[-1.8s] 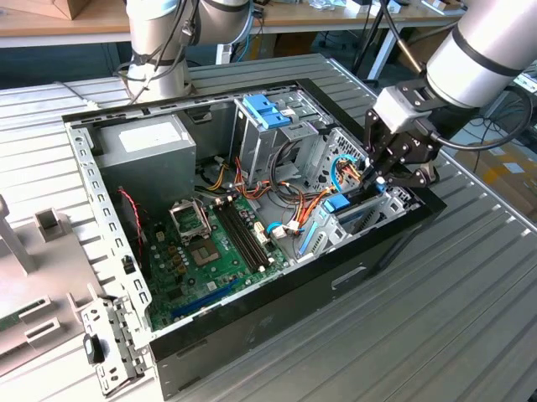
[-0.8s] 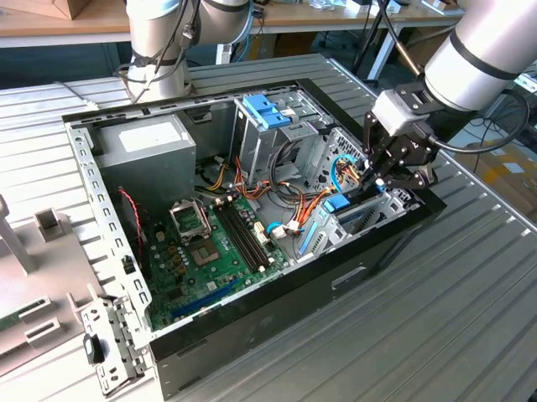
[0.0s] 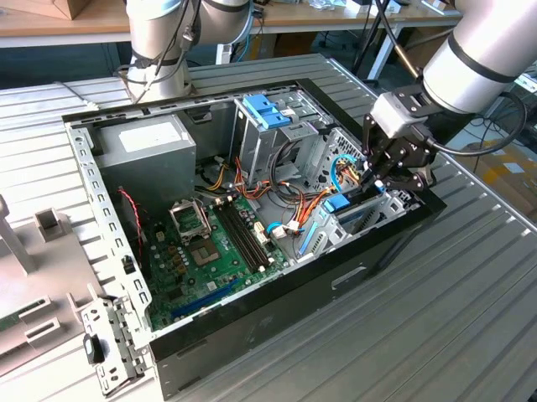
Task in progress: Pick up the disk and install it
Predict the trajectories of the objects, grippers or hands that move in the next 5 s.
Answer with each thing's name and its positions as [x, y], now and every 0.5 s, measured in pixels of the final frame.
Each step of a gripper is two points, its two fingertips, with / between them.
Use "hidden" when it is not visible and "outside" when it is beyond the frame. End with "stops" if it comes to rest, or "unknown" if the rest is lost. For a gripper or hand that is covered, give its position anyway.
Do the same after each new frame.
gripper: [367, 181]/[370, 185] [367, 180]/[370, 185] [366, 178]/[372, 186] [370, 170]/[376, 179] [370, 168]/[376, 176] [370, 174]/[370, 174] [368, 177]/[369, 178] [368, 179]/[368, 179] [370, 176]/[370, 177] [373, 172]/[374, 173] [377, 169]/[377, 169]

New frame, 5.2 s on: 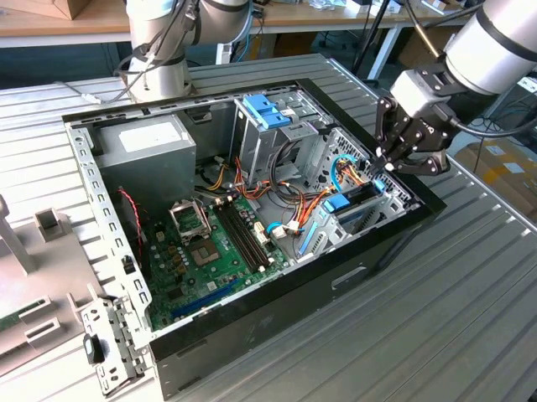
gripper: [379, 167]/[379, 167] [383, 164]/[383, 164] [383, 164]/[383, 164] [383, 164]/[383, 164] [383, 163]/[383, 164] [378, 157]/[388, 171] [375, 152]/[390, 172] [367, 144]/[382, 164] [361, 145]/[376, 166] [358, 149]/[372, 169] [356, 151]/[371, 172]

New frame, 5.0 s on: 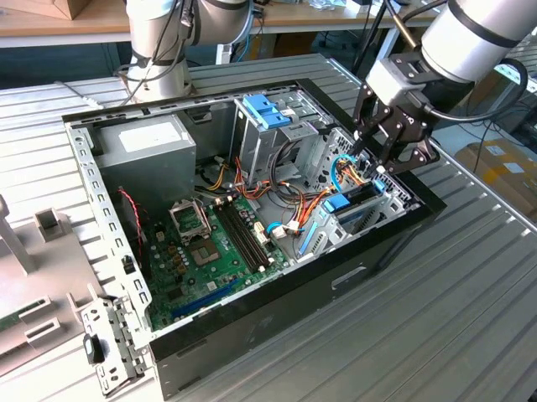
gripper: [356, 151]/[371, 172] [356, 151]/[371, 172] [361, 159]/[365, 165] [362, 161]/[364, 164] [362, 161]/[364, 164] [363, 163]/[365, 166] [361, 168]/[364, 172] [358, 172]/[360, 175] [357, 173]/[359, 177] [358, 173]/[360, 176] [362, 171]/[364, 175]

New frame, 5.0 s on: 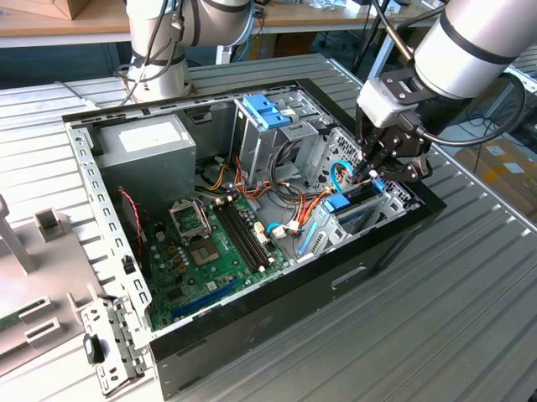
gripper: [362, 171]/[364, 175] [363, 173]/[366, 176] [363, 177]/[365, 180] [363, 178]/[365, 182] [362, 179]/[365, 183] [362, 180]/[365, 184] [362, 181]/[364, 185] stops

